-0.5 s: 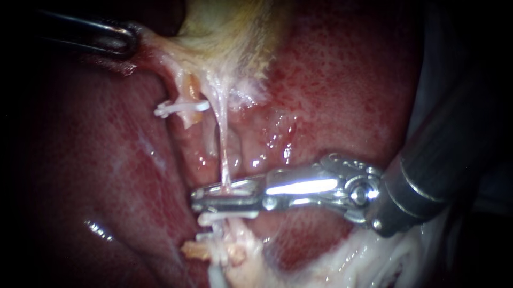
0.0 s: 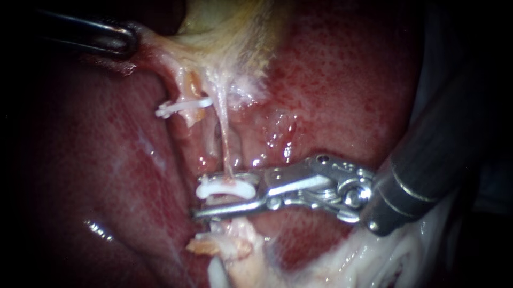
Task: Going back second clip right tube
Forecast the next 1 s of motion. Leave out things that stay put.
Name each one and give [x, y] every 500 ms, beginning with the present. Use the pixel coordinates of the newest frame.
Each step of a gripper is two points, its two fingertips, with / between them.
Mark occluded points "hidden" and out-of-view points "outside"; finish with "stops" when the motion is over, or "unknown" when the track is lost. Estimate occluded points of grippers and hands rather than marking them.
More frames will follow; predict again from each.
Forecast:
right gripper: [199, 178]/[192, 214] [230, 163]/[223, 203] [285, 147]/[284, 194]

